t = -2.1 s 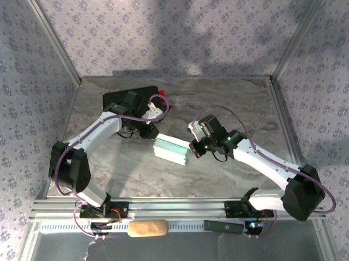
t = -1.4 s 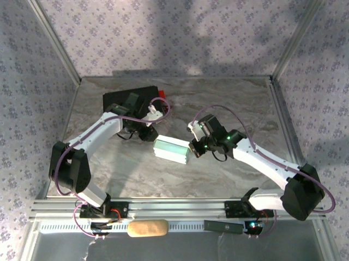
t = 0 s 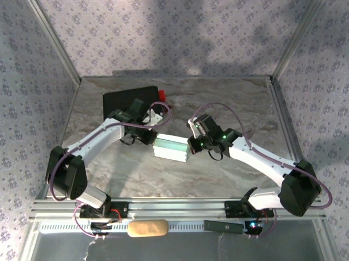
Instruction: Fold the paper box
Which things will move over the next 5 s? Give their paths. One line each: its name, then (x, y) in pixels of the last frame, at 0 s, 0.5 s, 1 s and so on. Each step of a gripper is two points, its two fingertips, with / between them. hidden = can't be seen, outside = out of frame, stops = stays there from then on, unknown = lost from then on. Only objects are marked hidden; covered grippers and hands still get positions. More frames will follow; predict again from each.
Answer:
mint green paper box: (171, 148) (170, 147) (170, 144) (172, 140) (171, 140) (170, 141) (170, 142) (169, 143) (167, 144) (165, 145) (164, 146)
robot's left gripper: (154, 140)/(154, 140) (154, 138)/(154, 138) (153, 138)/(153, 138) (154, 136)/(154, 136) (155, 136)/(155, 136) (154, 137)/(154, 137) (153, 138)/(153, 138) (152, 140)/(156, 140) (151, 139)/(158, 139) (150, 141)/(157, 140) (145, 140)/(154, 137)
robot's right gripper: (190, 143)/(190, 143) (188, 140)/(189, 140) (186, 137)/(187, 137) (186, 132)/(186, 132) (187, 133)/(187, 133) (185, 134)/(186, 134) (185, 135)/(186, 135) (184, 136)/(185, 136) (184, 136)/(185, 136) (183, 137)/(184, 137) (182, 137)/(182, 137)

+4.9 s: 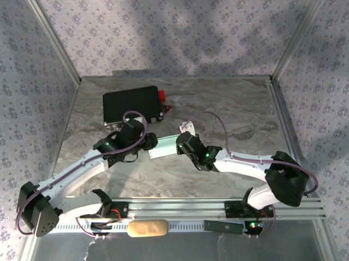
robot's left gripper: (147, 141)/(155, 139) (140, 143)/(147, 135) (145, 149)/(150, 140) (145, 149)/(149, 142) (146, 150)/(150, 143) stops
robot's right gripper: (182, 137)/(182, 137) (181, 137)/(181, 137) (181, 138)/(181, 137) (180, 138)/(181, 138) (180, 139)/(181, 139) (180, 139)/(181, 139) (181, 139)/(181, 139) (177, 140)/(184, 139) (181, 134)/(193, 139) (176, 139)/(183, 148) (178, 137)/(181, 142)

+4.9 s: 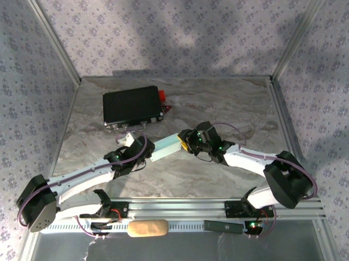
robot's left gripper: (146, 149)/(150, 145) (144, 152)/(151, 145) (142, 153)/(149, 148) (146, 153)/(150, 149) (142, 150)/(149, 145) (140, 148)/(147, 144) (133, 149)/(140, 147) (133, 152)/(139, 151) (135, 152)/(142, 151) (129, 147)/(140, 145) (91, 131)/(112, 124)
robot's right gripper: (178, 137)/(182, 143) (179, 138)/(181, 141) (179, 137)/(180, 140) (179, 137)/(181, 139) (180, 137)/(183, 142) (166, 133)/(175, 145) (157, 135)/(166, 147) (161, 140)/(166, 147) (171, 150)/(179, 158) (190, 128)/(204, 139) (244, 134)/(264, 142)

